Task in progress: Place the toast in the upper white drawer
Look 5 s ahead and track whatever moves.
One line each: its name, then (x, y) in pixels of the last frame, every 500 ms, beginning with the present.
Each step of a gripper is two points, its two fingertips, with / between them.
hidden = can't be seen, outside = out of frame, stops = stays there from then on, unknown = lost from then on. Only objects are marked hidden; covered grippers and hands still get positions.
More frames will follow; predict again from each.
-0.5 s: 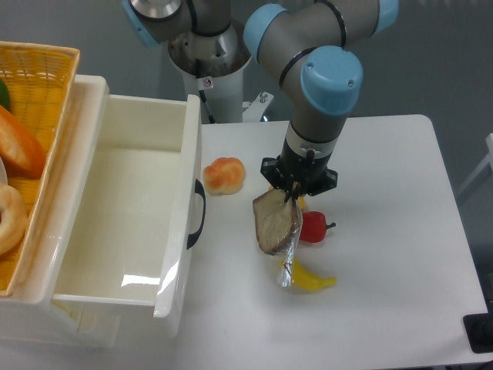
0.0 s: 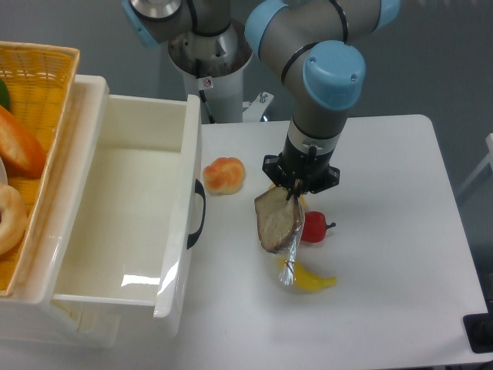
toast slice in clear wrapper: (278, 220) (277, 205) (275, 190) (256, 162) (238, 136) (218, 121) (191, 120) (169, 134) (153, 152) (157, 197) (146, 227)
gripper: (297, 200)/(297, 200) (297, 200)/(297, 200) (297, 177)/(297, 177) (267, 139)/(267, 139) (254, 111)/(254, 111) (233, 96)/(233, 96) (204, 95)/(204, 95) (186, 110)/(186, 110) (170, 131)/(167, 130) (178, 144)/(150, 136) (185, 144)/(145, 133)

